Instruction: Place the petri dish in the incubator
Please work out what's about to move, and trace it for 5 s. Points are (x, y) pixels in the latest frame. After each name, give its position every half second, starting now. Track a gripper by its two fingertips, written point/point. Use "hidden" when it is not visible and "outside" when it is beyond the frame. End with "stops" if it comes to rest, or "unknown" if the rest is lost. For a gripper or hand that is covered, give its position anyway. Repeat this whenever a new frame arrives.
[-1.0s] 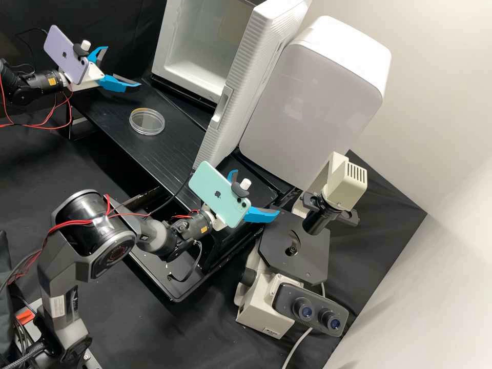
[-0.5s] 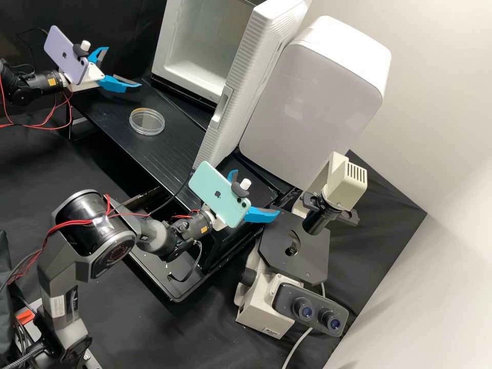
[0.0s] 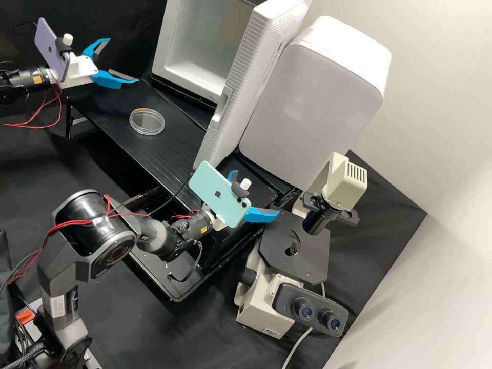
robot's left gripper: (133, 83)/(104, 47) (132, 112)/(113, 70) (133, 132)/(118, 92) (139, 140)/(124, 107) (146, 139)/(131, 108) (149, 141)/(134, 107) (151, 131)/(144, 115) stops

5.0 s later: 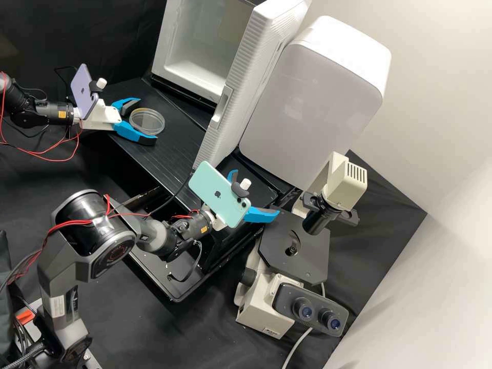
clear petri dish: (147, 121) (147, 121) (147, 121) (147, 120) (147, 119) (152, 105) (161, 85) (180, 75) (196, 67) (201, 64) (207, 70)
robot's left gripper: (151, 131)/(143, 116) (151, 131)/(143, 116) (151, 130)/(143, 116) (151, 129)/(142, 115) (151, 129)/(142, 115) (154, 116)/(145, 102) (160, 95)/(151, 79) (178, 80)/(167, 64) (202, 75)/(188, 61) (206, 72)/(189, 58) (214, 79)/(197, 67)

